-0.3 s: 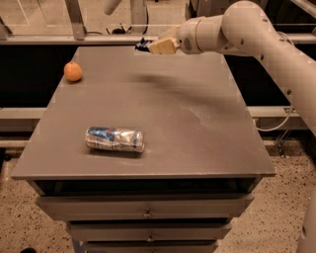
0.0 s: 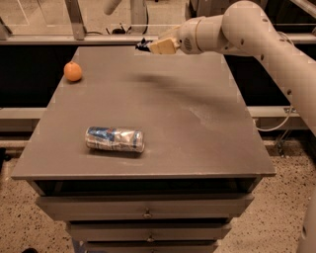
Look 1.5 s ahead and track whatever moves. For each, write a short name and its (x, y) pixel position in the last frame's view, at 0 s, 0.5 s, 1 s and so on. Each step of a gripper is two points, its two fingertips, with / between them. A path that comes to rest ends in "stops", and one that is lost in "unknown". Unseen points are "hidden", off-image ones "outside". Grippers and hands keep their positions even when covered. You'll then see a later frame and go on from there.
dark blue snack bar: (151, 46) (158, 49) (156, 65) (152, 80)
robot gripper: (148, 47)/(155, 40) (153, 43)/(159, 37) (148, 50)/(169, 30) (141, 59)/(178, 24)

